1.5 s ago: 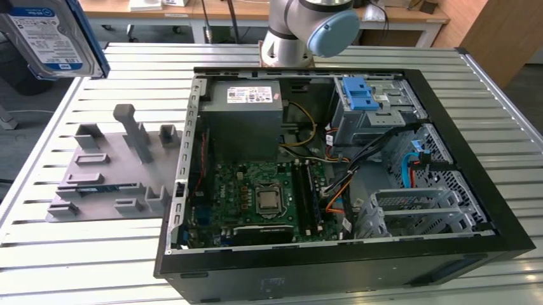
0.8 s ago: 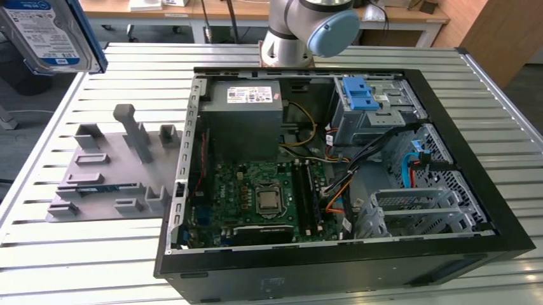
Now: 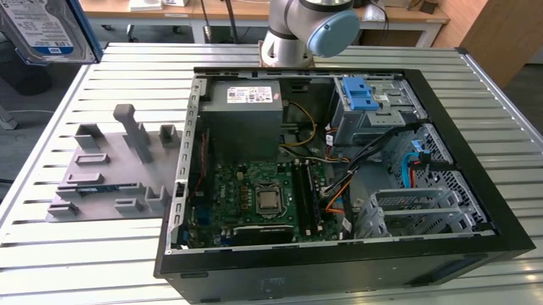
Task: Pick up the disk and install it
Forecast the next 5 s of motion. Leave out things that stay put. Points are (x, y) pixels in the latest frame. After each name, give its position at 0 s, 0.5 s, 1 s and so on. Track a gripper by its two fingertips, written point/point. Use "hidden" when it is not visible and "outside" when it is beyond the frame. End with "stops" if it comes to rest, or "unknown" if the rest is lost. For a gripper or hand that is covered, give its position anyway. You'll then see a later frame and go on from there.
hard disk in blue caddy: (36, 20) (33, 15) (30, 10) (29, 7) (30, 6) (31, 6) (33, 6) (36, 6) (39, 6) (42, 6) (45, 6)

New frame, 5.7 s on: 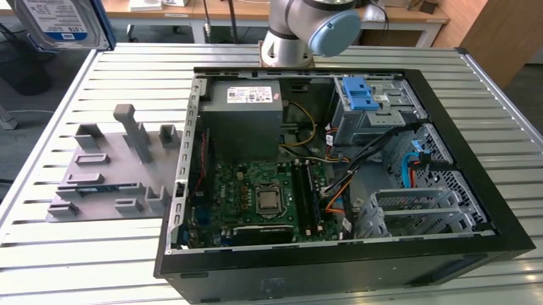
hard disk in blue caddy: (49, 6) (52, 6) (54, 6) (56, 6) (59, 6) (61, 6) (64, 6) (67, 6) (70, 6) (74, 6) (77, 6)

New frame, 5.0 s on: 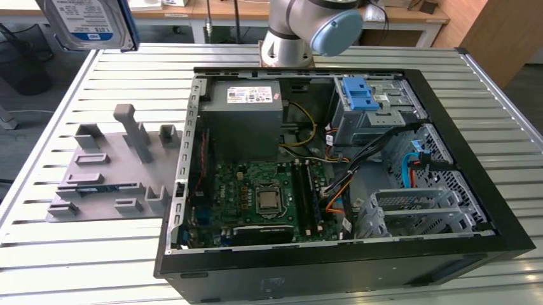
hard disk in blue caddy: (77, 6) (81, 6) (86, 6) (90, 6) (95, 6) (100, 6) (104, 6) (109, 6) (117, 6) (125, 6) (126, 8)

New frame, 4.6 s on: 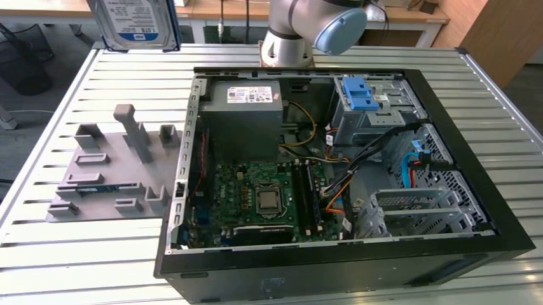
hard disk in blue caddy: (126, 6) (126, 9) (125, 12) (124, 15) (128, 15) (132, 15) (132, 15) (133, 15) (134, 15) (142, 15) (148, 15)

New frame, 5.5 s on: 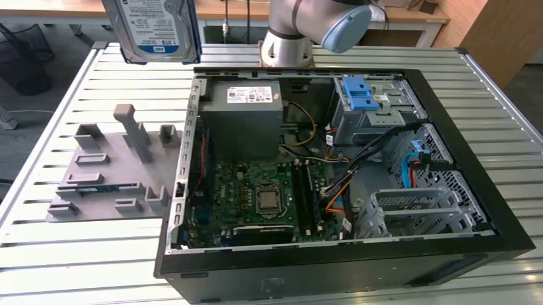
hard disk in blue caddy: (148, 15) (147, 18) (147, 19) (149, 20) (154, 20) (162, 21) (165, 26) (164, 33) (163, 41) (168, 47) (184, 49)
gripper: outside outside outside outside outside outside outside outside/(126, 8) (128, 4)/(122, 17) (132, 9)/(127, 22) (150, 12)/(146, 25)

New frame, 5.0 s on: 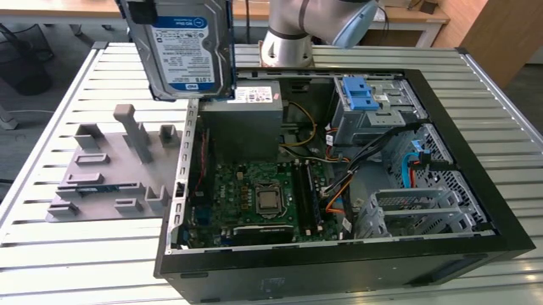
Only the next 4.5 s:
hard disk in blue caddy: (184, 49) (203, 51) (216, 54) (219, 58) (221, 63) (240, 63) (258, 63) (273, 63) (289, 64) (301, 64)
gripper: (150, 12)/(146, 25) (172, 15)/(168, 28) (184, 18)/(181, 31) (183, 25)/(180, 39) (189, 27)/(187, 41) (209, 27)/(208, 41) (228, 28)/(227, 42) (243, 28)/(244, 42) (260, 29)/(262, 42) (274, 29)/(276, 43)

